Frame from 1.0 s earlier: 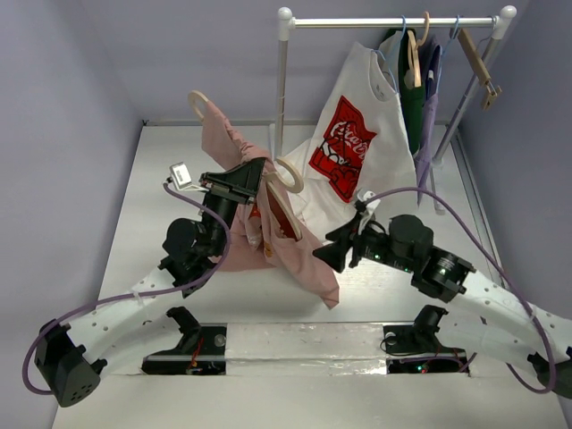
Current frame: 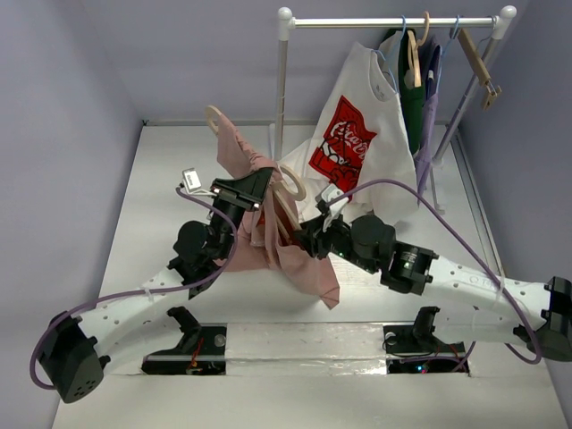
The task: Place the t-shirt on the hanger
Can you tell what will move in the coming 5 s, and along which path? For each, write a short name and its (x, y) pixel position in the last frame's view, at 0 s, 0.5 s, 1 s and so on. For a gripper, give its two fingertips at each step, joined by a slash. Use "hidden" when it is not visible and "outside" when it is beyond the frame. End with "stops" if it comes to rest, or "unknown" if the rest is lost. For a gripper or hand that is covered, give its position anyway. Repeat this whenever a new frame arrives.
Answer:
pink t-shirt: (271, 223) (267, 221) (264, 220) (266, 220) (269, 222) (270, 223) (282, 234) (287, 238) (290, 239) (294, 238) (302, 233)
beige clothes hanger: (267, 183) (261, 181) (261, 181) (265, 182) (270, 183) (275, 182) (291, 188) (299, 191) (303, 193) (314, 195) (331, 193)
robot's left gripper: (266, 166)/(267, 165) (258, 162)/(259, 162) (260, 160)/(261, 159) (264, 160)/(265, 159) (267, 164)/(268, 163) (260, 168)/(263, 166) (227, 142)/(243, 135) (238, 140)/(254, 135) (248, 140)/(253, 138) (248, 139)/(248, 139) (220, 114)/(220, 114)
robot's right gripper: (292, 229)/(299, 223) (297, 239)/(317, 216) (302, 255)/(310, 246) (301, 241)/(304, 238) (295, 227)/(298, 223) (292, 222)/(295, 220) (320, 233)/(322, 231) (325, 237)/(327, 235) (328, 237)/(330, 235) (335, 239)/(337, 237) (354, 242)/(356, 240)

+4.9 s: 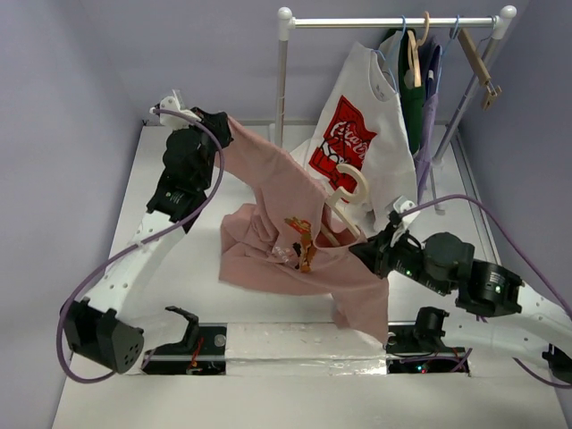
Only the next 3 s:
pink t-shirt: (299, 236) (322, 214) (324, 213) (321, 177) (318, 160) (318, 160) (323, 156)
beige clothes hanger: (327, 198) (358, 163) (344, 142) (353, 82) (361, 55) (361, 57) (353, 59)
robot's left gripper: (222, 113)/(222, 113) (213, 96)/(213, 96) (206, 144)/(223, 138) (195, 161)/(215, 163) (199, 176)/(223, 182) (203, 180)/(227, 185) (203, 183)/(231, 188)
robot's right gripper: (350, 243)/(352, 241) (385, 215)/(387, 213) (367, 191)/(370, 190) (373, 128)/(376, 127) (370, 99)/(373, 99) (366, 99)/(369, 99) (365, 117)/(401, 116)

